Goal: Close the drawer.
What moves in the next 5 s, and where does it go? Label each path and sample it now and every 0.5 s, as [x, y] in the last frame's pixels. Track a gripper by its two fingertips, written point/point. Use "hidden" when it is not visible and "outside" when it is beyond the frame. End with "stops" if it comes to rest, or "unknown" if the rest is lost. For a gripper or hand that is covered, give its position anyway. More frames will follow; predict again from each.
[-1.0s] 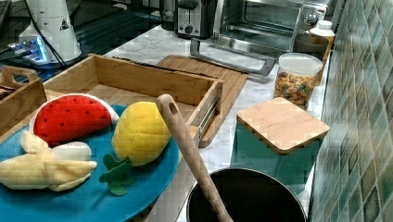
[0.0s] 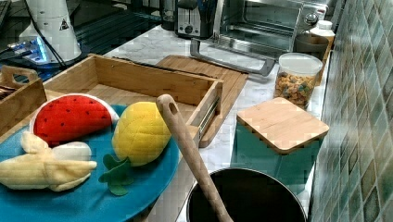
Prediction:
wooden drawer: [136, 93] [136, 93] [136, 93] [136, 93] [135, 95] [131, 98] [127, 102] hidden hidden hidden hidden
black robot gripper: outside outside [185, 52]/[188, 51] [182, 59]/[185, 59] [177, 67]/[180, 66] [169, 74]/[172, 73] [160, 81]/[163, 80] [145, 96]/[149, 95] [131, 112]/[134, 109] [125, 118]/[128, 115] [125, 118]/[128, 116]

